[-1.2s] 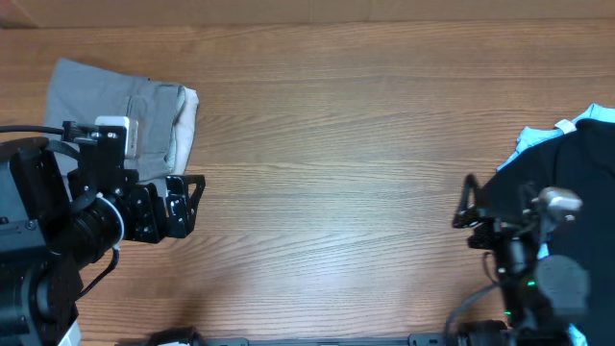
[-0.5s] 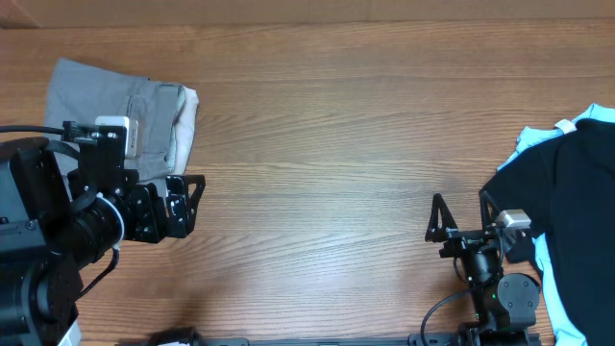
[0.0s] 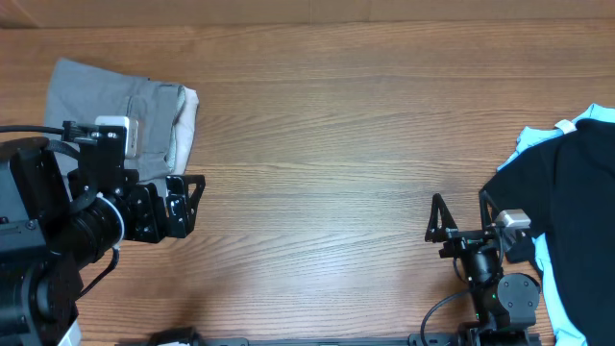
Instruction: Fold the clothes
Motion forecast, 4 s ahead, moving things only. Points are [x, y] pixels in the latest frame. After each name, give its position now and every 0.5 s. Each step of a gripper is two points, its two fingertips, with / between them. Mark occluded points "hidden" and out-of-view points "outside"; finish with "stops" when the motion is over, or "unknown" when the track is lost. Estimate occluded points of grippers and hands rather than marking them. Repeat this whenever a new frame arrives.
robot's left gripper: [141, 175]/[202, 180] [156, 172]/[217, 184] [155, 134]/[223, 159] [178, 189]/[236, 211] [196, 195]/[246, 214] stops

